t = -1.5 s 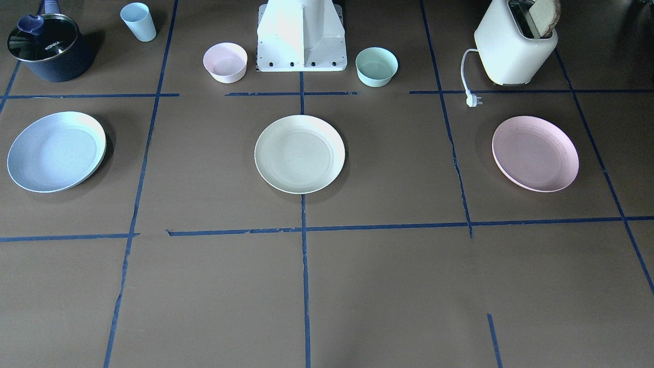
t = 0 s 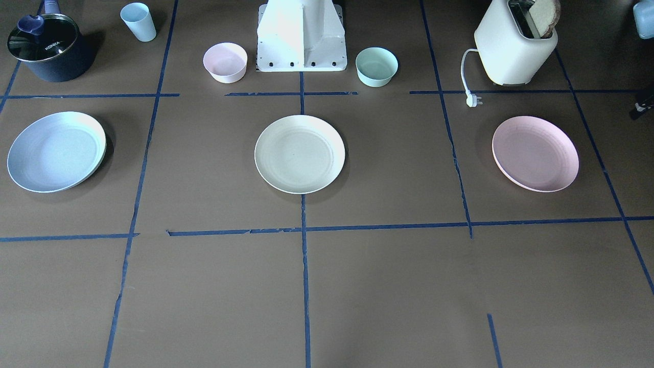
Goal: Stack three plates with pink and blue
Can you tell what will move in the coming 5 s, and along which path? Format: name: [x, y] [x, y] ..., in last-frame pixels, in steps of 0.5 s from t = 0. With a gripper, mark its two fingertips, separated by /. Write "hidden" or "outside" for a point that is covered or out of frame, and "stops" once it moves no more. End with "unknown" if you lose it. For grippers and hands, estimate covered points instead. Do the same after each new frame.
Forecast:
pink plate: [535, 153] [535, 153] [535, 153] [535, 153] [523, 151] [509, 149] [470, 145] [391, 141] [339, 140] [322, 145] [306, 150]
robot's left gripper: outside/[631, 118] [611, 148]/[580, 148] [588, 154]/[561, 155] [578, 155]/[561, 156] [573, 155]/[563, 155] [555, 147]/[553, 147] [526, 149]/[525, 149] [455, 146]/[454, 146] [365, 130]/[363, 130] [344, 148]/[342, 148] [342, 147]/[333, 147]

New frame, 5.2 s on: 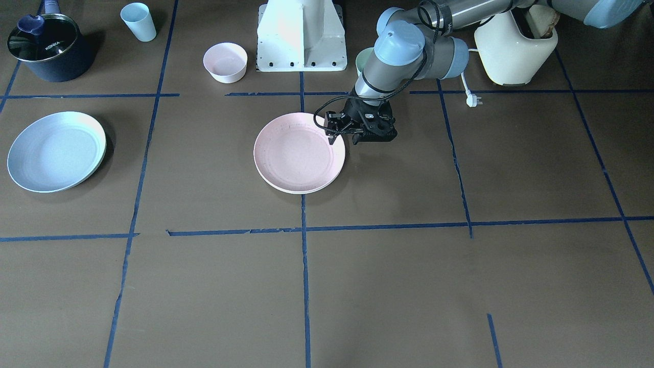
light blue plate: [56, 151] [56, 151] [56, 151] [56, 151] [56, 151] [59, 151] [66, 149] [72, 148] [127, 154] [200, 162] [233, 158]
robot's left gripper: [350, 144]/[331, 144] [415, 147]/[382, 142] [564, 143]/[529, 134] outside/[639, 93] outside/[652, 74] stops
robot's right gripper: outside outside outside outside outside [3, 145]/outside [11, 148]/outside [13, 149]/[9, 149] [46, 151]/[44, 151] [147, 159]/[145, 159] [239, 147]/[238, 148]

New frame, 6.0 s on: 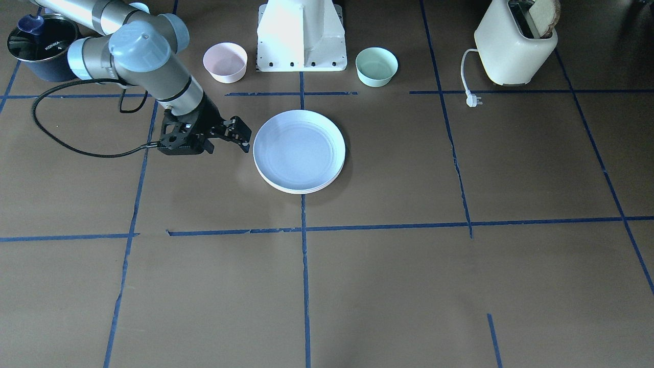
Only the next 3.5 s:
robot's right gripper: [242, 149]/[209, 150] [147, 174]/[104, 178] outside outside outside outside outside outside

